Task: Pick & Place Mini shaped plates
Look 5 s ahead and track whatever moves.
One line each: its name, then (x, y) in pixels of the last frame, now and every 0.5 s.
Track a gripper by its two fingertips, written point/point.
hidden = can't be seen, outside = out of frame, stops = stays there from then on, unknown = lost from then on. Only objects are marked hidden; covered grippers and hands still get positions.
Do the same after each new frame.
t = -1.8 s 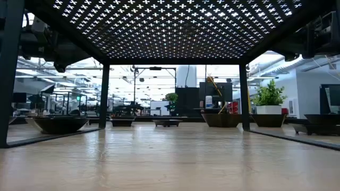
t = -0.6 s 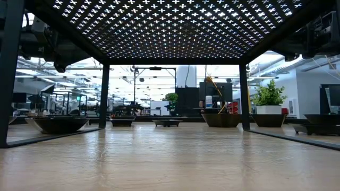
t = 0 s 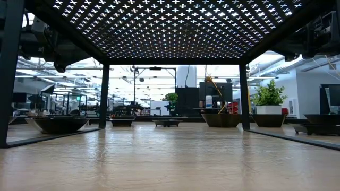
right gripper: (250, 49)/(257, 48) (250, 49)/(257, 48) (250, 49)/(257, 48) (250, 49)/(257, 48) (250, 49)/(257, 48) (250, 49)/(257, 48) (250, 49)/(257, 48) (250, 49)/(257, 48) (251, 48)/(259, 47) (254, 46)/(261, 45) (263, 35)/(270, 34)

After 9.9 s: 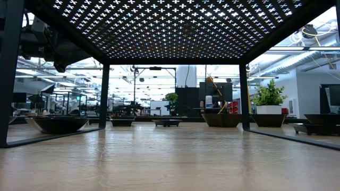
black polygonal mini plate: hidden hidden hidden hidden (217, 4) (223, 19) (226, 35) (219, 39) stops
right gripper: outside outside outside outside outside (230, 12)/(235, 14) (233, 28)/(238, 30) (230, 32)/(241, 35) (245, 29)/(258, 34) (255, 52)/(266, 57) (262, 82)/(271, 85)

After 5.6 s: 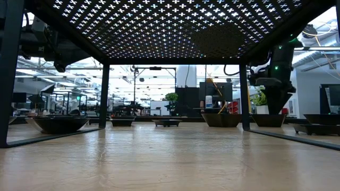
black polygonal mini plate: (269, 120) (267, 120) (265, 120) (260, 113) (254, 102) (244, 90) (232, 74) (222, 55) (215, 34) (221, 13) hidden
right gripper: (271, 119)/(276, 119) (272, 120)/(276, 120) (272, 119)/(275, 120) (268, 112)/(271, 114) (262, 102)/(265, 103) (253, 90)/(257, 92) (241, 75)/(244, 77) (231, 55)/(234, 57) (225, 34)/(228, 36) (231, 13)/(234, 15) outside

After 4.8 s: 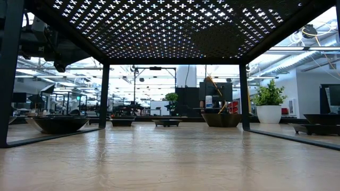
black polygonal mini plate: (231, 2) hidden hidden (215, 6) (217, 21) (217, 30) (217, 34) stops
right gripper: (240, 2)/(244, 4) outside outside (227, 3)/(231, 6) (229, 17)/(234, 19) (230, 25)/(236, 28) (230, 28)/(240, 32) (235, 25)/(248, 31) (238, 24)/(252, 31) (230, 39)/(242, 44) (229, 69)/(240, 73)

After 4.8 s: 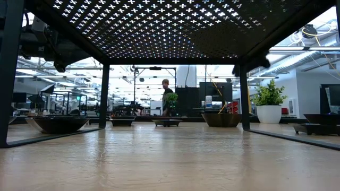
black polygonal mini plate: (222, 120) (222, 120) (222, 120) (222, 120) (222, 120) (222, 120) (222, 120) (219, 118) (216, 116) (212, 111) (206, 91)
right gripper: (225, 48)/(236, 52) (234, 101)/(244, 105) (228, 107)/(238, 112) (226, 115)/(237, 120) (227, 116)/(237, 120) (229, 116)/(236, 120) (230, 117)/(234, 119) (227, 115)/(231, 117) (224, 113)/(228, 116) (220, 108)/(224, 110) (214, 88)/(218, 91)

